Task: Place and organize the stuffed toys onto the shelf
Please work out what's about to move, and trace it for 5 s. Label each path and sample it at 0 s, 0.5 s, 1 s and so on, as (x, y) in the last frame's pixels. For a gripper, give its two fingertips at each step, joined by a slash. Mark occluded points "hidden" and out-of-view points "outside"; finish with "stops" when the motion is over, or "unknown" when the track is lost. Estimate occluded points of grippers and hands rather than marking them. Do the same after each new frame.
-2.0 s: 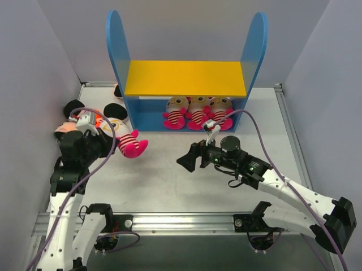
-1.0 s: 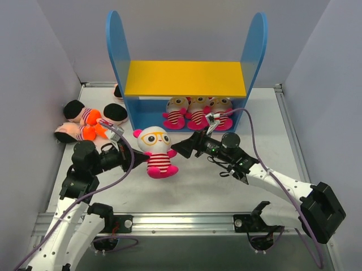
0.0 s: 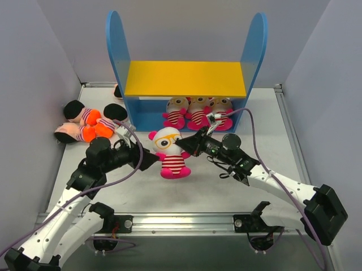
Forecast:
pink striped panda plush: (170, 152) (180, 149) (184, 147) (183, 148) (174, 151) (163, 140) (151, 122) (154, 113) (153, 110) stops
robot's left gripper: (150, 151)/(159, 156) (149, 155)/(162, 156) (159, 160)/(174, 162) (171, 161)/(178, 162) (168, 161)/(168, 161) (146, 149)/(146, 149) (143, 132)/(143, 132) (149, 121)/(149, 121) (146, 116)/(146, 116) (146, 118)/(148, 118) (141, 117)/(149, 117)
robot's right gripper: (176, 141)/(177, 141) (188, 140)/(189, 140) (191, 139)/(193, 139) (191, 139)/(193, 140) (186, 140)/(199, 141) (195, 140)/(213, 138) (205, 143)/(223, 140) (208, 144)/(226, 141) (211, 146)/(229, 143) (213, 148)/(231, 144) (214, 149)/(232, 146)

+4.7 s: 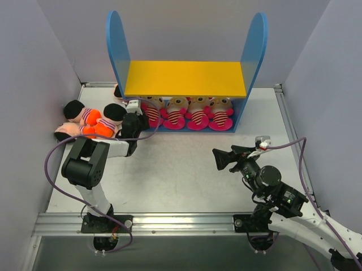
robot's left gripper: (144, 117)/(148, 116) (138, 117)/(149, 115) (134, 121)/(144, 117) (136, 125)/(144, 122) (137, 127)/(144, 122) (137, 123)/(146, 118) (138, 124)/(144, 119) (137, 125)/(144, 119) (129, 126)/(142, 116) (101, 129)/(120, 123) (103, 141)/(123, 140)
robot's right gripper: (214, 149)/(232, 145) (214, 150)/(232, 146) (212, 151)/(230, 147) (211, 151)/(229, 148) (211, 152)/(229, 148) (211, 153)/(228, 149) (211, 153)/(228, 149) (209, 155)/(226, 150) (195, 154)/(214, 150) (183, 133)/(199, 132) (179, 125)/(192, 126)

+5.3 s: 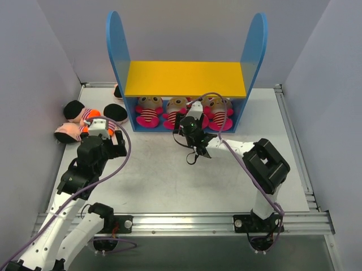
robot's right gripper: (178, 123)/(191, 123) (178, 121)/(185, 122) (177, 118)/(179, 118) (177, 120)/(179, 120) (179, 121)/(181, 121) (178, 120)/(180, 121) (177, 121)/(184, 122) (177, 120)/(186, 121) (188, 124)/(194, 124) stops

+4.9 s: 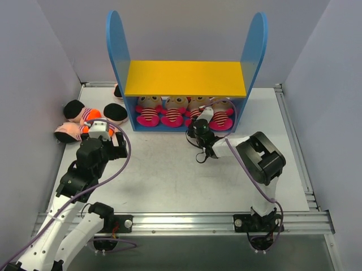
robot's right gripper: (190, 126)/(193, 126) (188, 123)/(191, 124) (195, 120)/(201, 120) (215, 131)/(220, 132) (216, 131)/(221, 133) (214, 127)/(219, 129) (214, 126)/(218, 128) (204, 119)/(211, 121) (199, 116)/(207, 118) (196, 116)/(204, 118) (195, 116)/(203, 118)

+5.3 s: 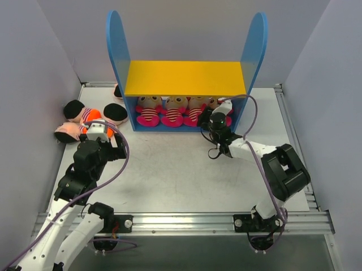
boy doll in orange shorts: (111, 120) (111, 120) (111, 120) (111, 120) (112, 120) (112, 120) (109, 123) (108, 128) (135, 136) (160, 131) (169, 127)
boy doll in orange shorts: (74, 133) (74, 133) (74, 133) (74, 133) (74, 133) (74, 133) (74, 134) (74, 139) (72, 143) stops
robot's left gripper: (103, 141)/(124, 141) (102, 142)/(124, 141) (101, 143)/(121, 140) (91, 139)/(111, 133) (92, 132)/(106, 127) (97, 128)/(108, 124) (103, 127)/(103, 127) (100, 134)/(100, 134) (126, 143)/(126, 143) (149, 139)/(149, 139) (158, 136)/(158, 136)
robot's right gripper: (200, 116)/(208, 118) (210, 114)/(228, 117) (236, 123)/(259, 127) (244, 132)/(268, 135) (243, 134)/(267, 136) (240, 134)/(264, 136) (239, 134)/(263, 136) (235, 136)/(258, 136) (206, 146)/(223, 138) (183, 152)/(193, 141) (173, 153)/(181, 141)

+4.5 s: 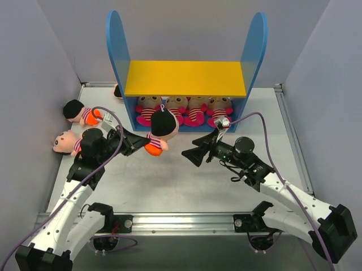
boy doll in orange shorts: (161, 130) (170, 127) (172, 125) (175, 127) (184, 113) (209, 87) (229, 69) (230, 66) (230, 64) (226, 63) (213, 64)
robot's left gripper: (149, 139)/(149, 139) (158, 136)/(158, 136) (161, 135)/(161, 135) (160, 137)/(161, 136) (143, 136)/(152, 133) (117, 143)/(132, 142) (114, 148)/(130, 148) stops
robot's right gripper: (183, 152)/(193, 141) (173, 153)/(181, 141) (171, 149)/(177, 136) (173, 144)/(173, 143) (180, 135)/(181, 133) (206, 101)/(208, 100) (224, 87)/(226, 86) (222, 83)/(224, 82) (222, 83)/(230, 80) (218, 83)/(233, 78) (217, 83)/(231, 77)

